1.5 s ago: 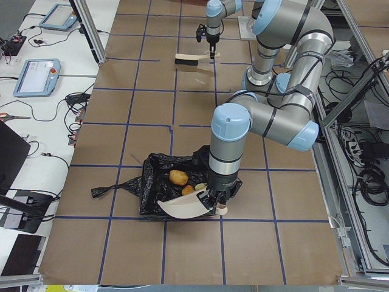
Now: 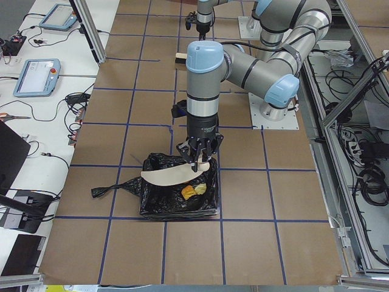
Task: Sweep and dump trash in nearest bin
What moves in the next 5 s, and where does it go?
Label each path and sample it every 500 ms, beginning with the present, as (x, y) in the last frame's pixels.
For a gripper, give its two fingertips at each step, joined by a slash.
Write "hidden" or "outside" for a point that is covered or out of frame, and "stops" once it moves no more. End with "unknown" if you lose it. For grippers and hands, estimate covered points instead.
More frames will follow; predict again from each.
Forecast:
beige dustpan: (173, 175) (158, 148) (143, 121) (133, 96) (139, 79) (144, 64) (146, 58) (146, 54) (145, 55) stops
robot's left gripper: (195, 171)/(204, 167) (179, 145)/(187, 142) (160, 117)/(167, 113) (152, 89)/(157, 86) (156, 73)/(160, 69) (164, 60)/(167, 56) (167, 54)/(170, 51) stops
robot's right gripper: (200, 53)/(202, 44) (190, 36)/(192, 27) (185, 20)/(187, 12) (184, 6)/outside outside outside stops

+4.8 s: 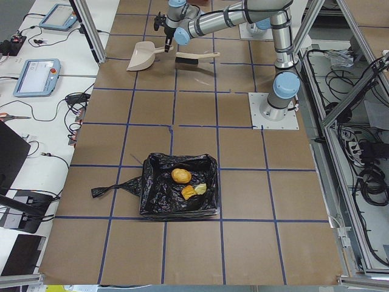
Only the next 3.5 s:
robot's left gripper: (166, 52)/(167, 49) (166, 53)/(168, 47) (165, 55)/(167, 44) (168, 59)/(169, 48) (178, 47)/(180, 34) (189, 47)/(191, 34) stops

